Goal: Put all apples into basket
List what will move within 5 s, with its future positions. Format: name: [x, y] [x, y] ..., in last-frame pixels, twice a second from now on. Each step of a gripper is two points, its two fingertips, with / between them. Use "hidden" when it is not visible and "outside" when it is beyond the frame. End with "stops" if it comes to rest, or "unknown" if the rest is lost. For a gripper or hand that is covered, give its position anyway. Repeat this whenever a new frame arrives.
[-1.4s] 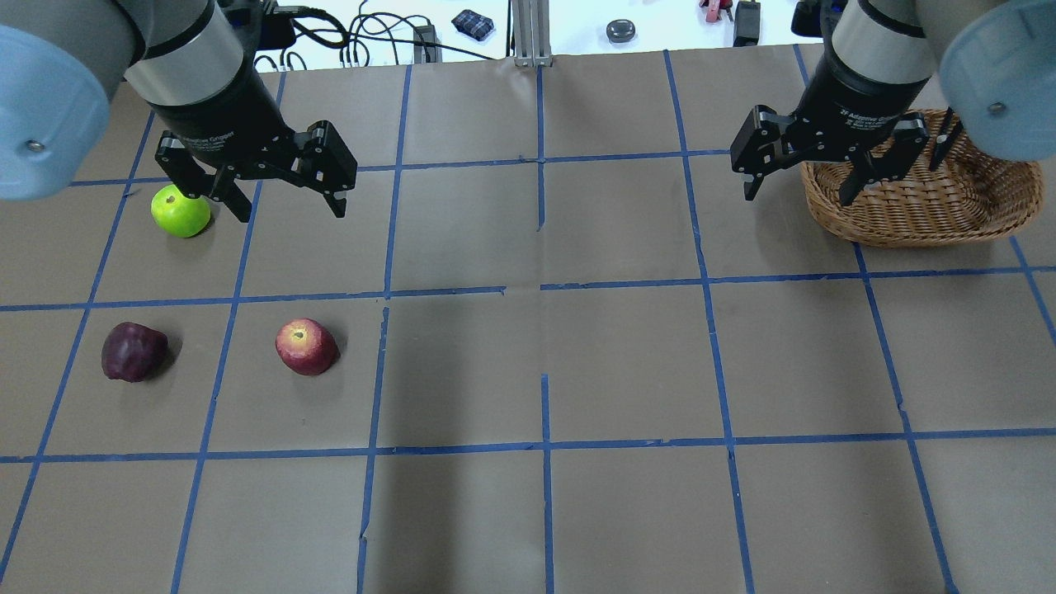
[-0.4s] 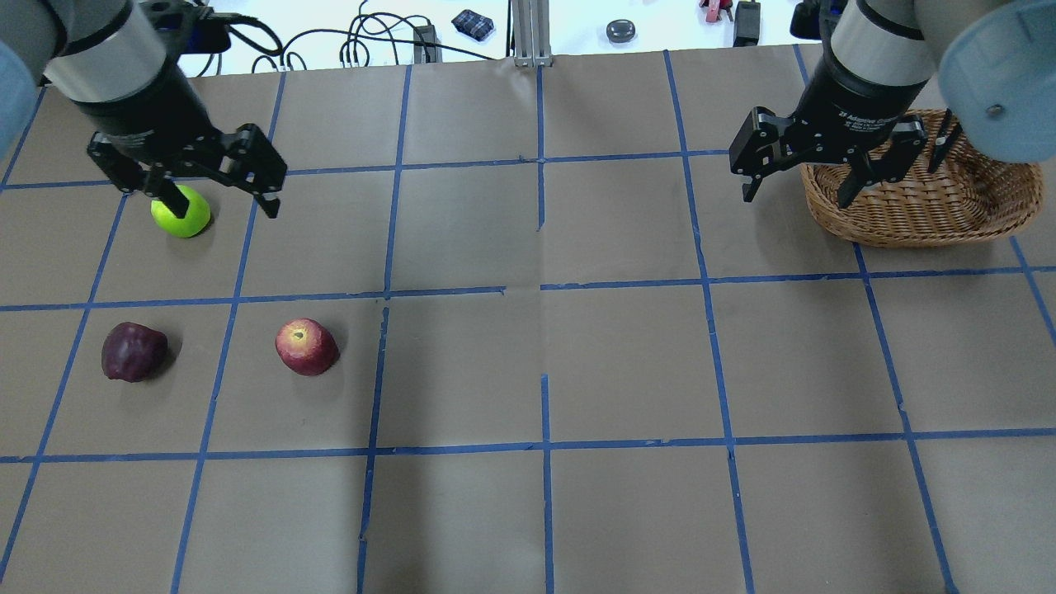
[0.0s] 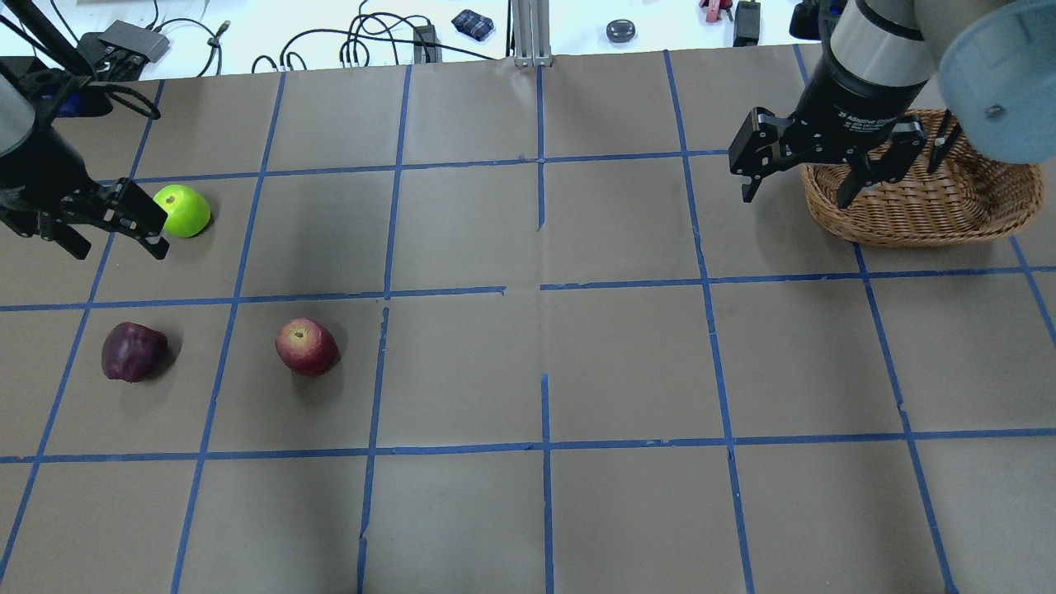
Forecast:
dark purple apple: [135, 351] [135, 351] [135, 351] [133, 349] [129, 347] [169, 294] [289, 256] [489, 263] [524, 265] [538, 267] [540, 266]
robot's left gripper: [96, 254]/[169, 253] [101, 281]/[156, 298] [119, 316]/[163, 338] [128, 337]/[168, 358] [124, 337]/[161, 352] [168, 270]/[216, 272] [331, 244]/[382, 244] [474, 254]/[520, 257] [514, 271]/[560, 268] [492, 266]/[548, 260] [389, 260]/[447, 255]
robot's right gripper: [749, 196]/[836, 202] [750, 197]/[836, 202] [748, 197]/[835, 203] [749, 198]/[834, 203] [747, 199]/[833, 204] [747, 200]/[833, 205] [747, 203]/[832, 208] [748, 186]/[832, 192] [738, 196]/[817, 202] [723, 193]/[797, 199] [627, 201]/[694, 200]

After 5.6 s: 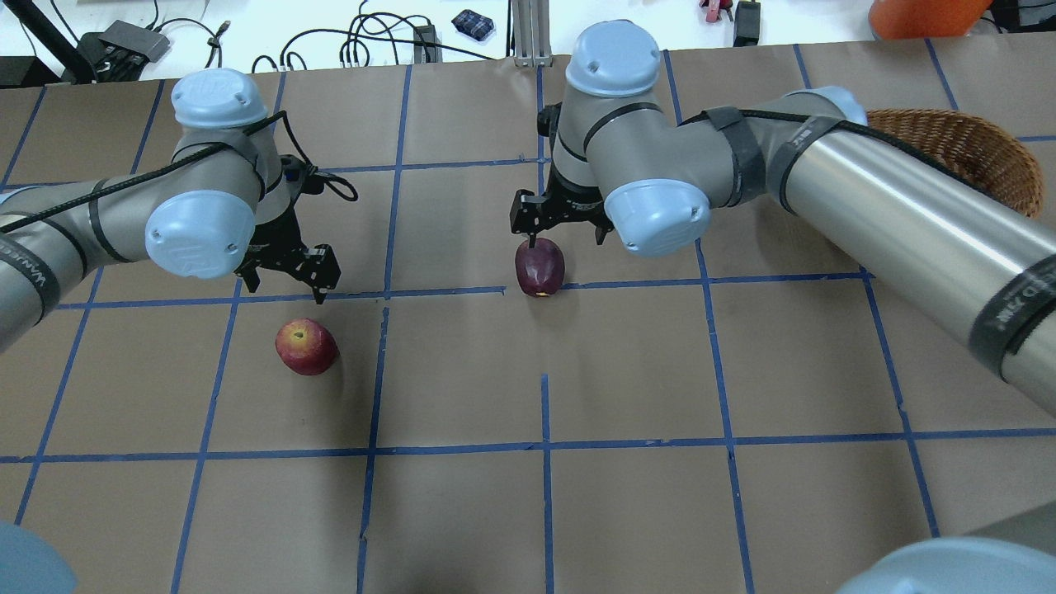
dark purple apple: [541, 266] [541, 266] [538, 267] [585, 223] [749, 143] [881, 136] [961, 163] [972, 177] [983, 191] [983, 191] hidden
red apple: [307, 346] [307, 346] [307, 346] [312, 337] [368, 294] [462, 278] [540, 285] stops
robot's left gripper: [249, 306]/[310, 316] [269, 330]/[326, 334] [278, 345]/[335, 348] [286, 343]/[334, 345] [349, 300]/[395, 290] [485, 289]/[528, 271] [517, 299]/[567, 278] [455, 248]/[510, 227] [298, 217]/[356, 198] [157, 198]/[216, 188] [135, 191]/[188, 197]
robot's right gripper: [521, 254]/[582, 251] [508, 266]/[566, 262] [512, 270]/[566, 267] [549, 222]/[595, 220] [734, 136]/[785, 131] [880, 145]/[930, 139] [937, 172]/[986, 164] [957, 178]/[1015, 168] [935, 155]/[999, 141] [777, 146]/[842, 129] [574, 210]/[641, 205]

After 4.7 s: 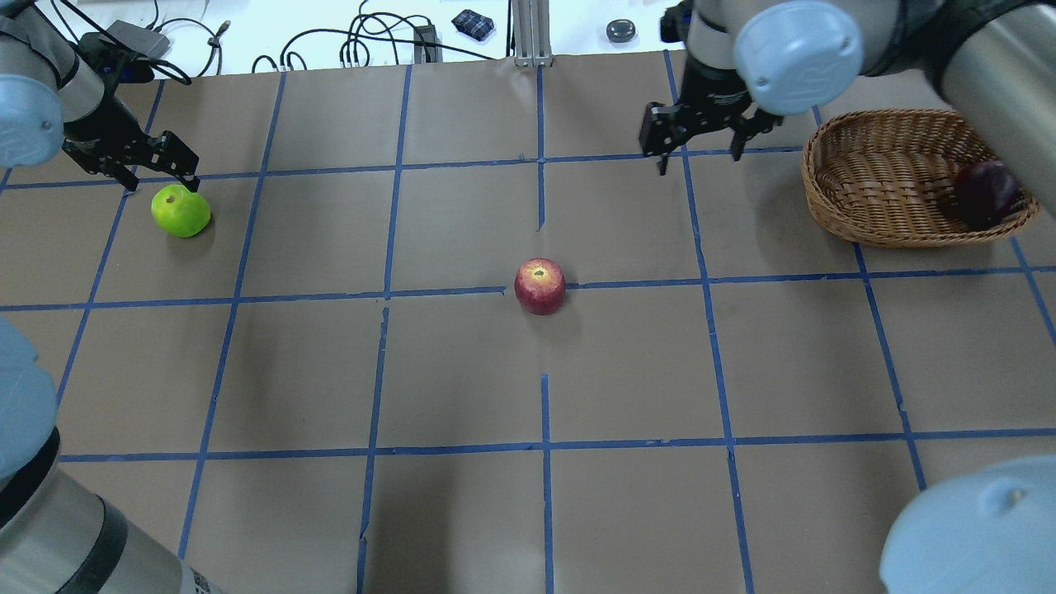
red apple: [540, 285] [540, 285] [540, 285] [539, 286] [544, 270] [578, 226] [794, 113] [894, 131] [927, 156] [921, 180] [921, 185]
green apple: [182, 210] [182, 210] [182, 210] [182, 210] [182, 210] [185, 210] [226, 218] [333, 236] [454, 258] [539, 291] [553, 299]
robot's left gripper: [140, 189]/[196, 189] [135, 195]/[187, 203] [141, 200]/[192, 207] [151, 204]/[200, 209] [158, 209]/[205, 213] [162, 206]/[204, 210] [202, 220]/[248, 217] [332, 245]/[382, 231] [494, 283]/[543, 266] [523, 295]/[577, 278] [503, 255]/[564, 238]
robot's right gripper: [666, 171]/[733, 158] [538, 239]/[602, 237] [513, 267]/[573, 270] [514, 282]/[571, 285] [514, 283]/[561, 285] [584, 198]/[634, 202] [765, 111]/[820, 112] [883, 142]/[935, 140] [898, 172]/[947, 171] [898, 181]/[954, 179] [901, 153]/[964, 148]

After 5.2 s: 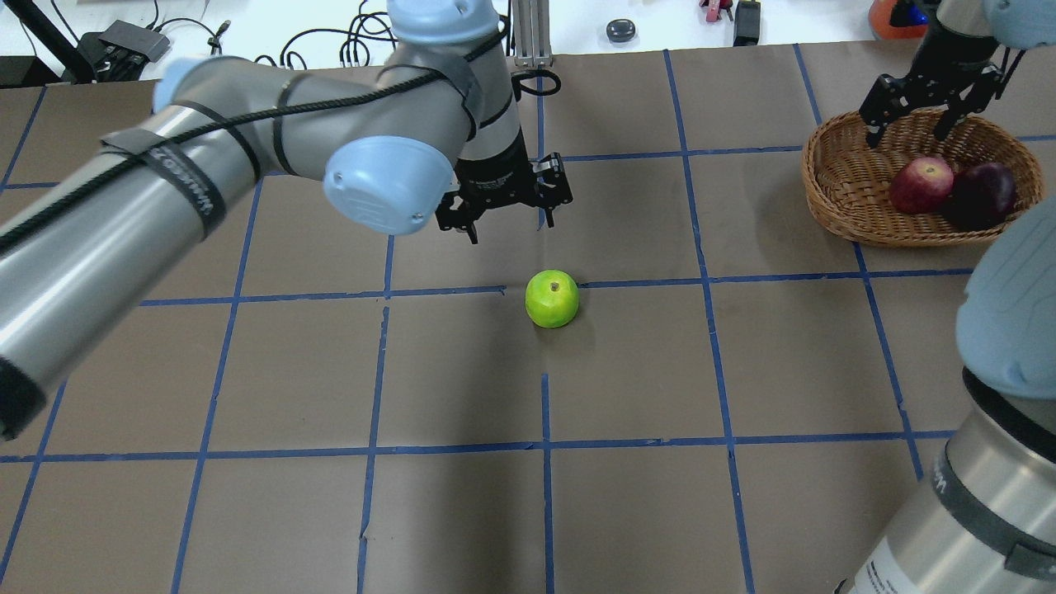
green apple: [553, 299] [553, 299] [553, 299] [553, 299] [550, 300] [550, 291] [615, 198] [747, 132] [855, 143] [869, 170] [865, 186]
robot's left gripper: [481, 241]/[548, 225] [353, 226]/[433, 226] [259, 227]/[341, 227] [250, 219]/[332, 217] [249, 216]/[331, 213] [248, 214]/[331, 212] stops
robot's right gripper: [874, 143]/[938, 137] [684, 146]/[749, 144] [556, 223]/[619, 227] [520, 276]/[579, 281] [524, 301]/[581, 306] [518, 303]/[569, 308] [579, 202]/[630, 215] [737, 117]/[792, 130] [829, 147]/[885, 152] [841, 176]/[895, 178] [842, 184]/[898, 186]

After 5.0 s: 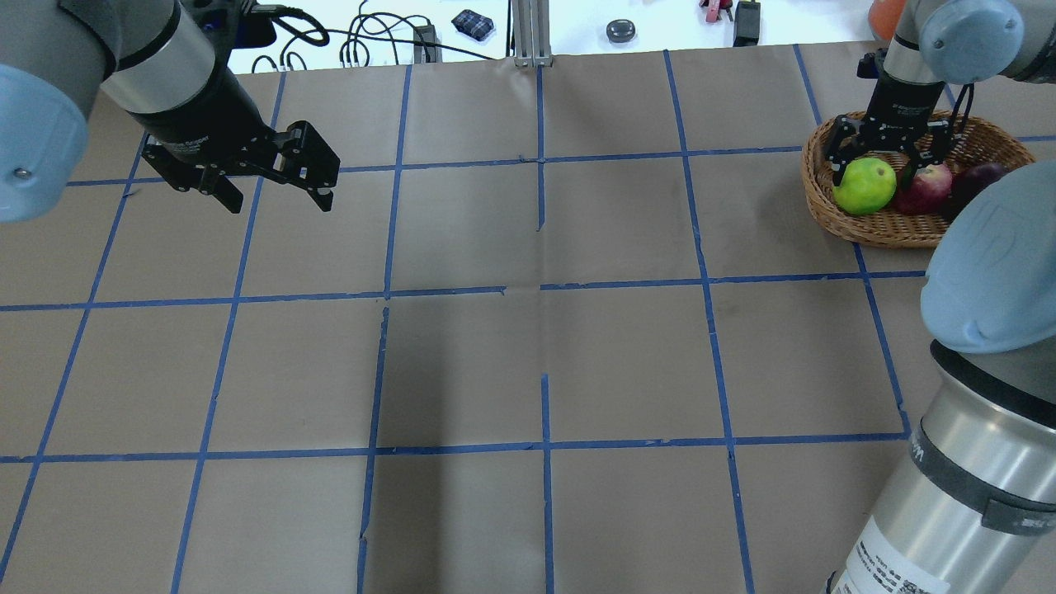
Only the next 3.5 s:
robot's right gripper: [842, 183]/[899, 186] [854, 163]/[922, 163] [828, 153]/[908, 153] [793, 198]/[881, 201] [764, 222]/[854, 224] [773, 216]/[869, 217] [760, 214]/[858, 215] [751, 225]/[846, 223]

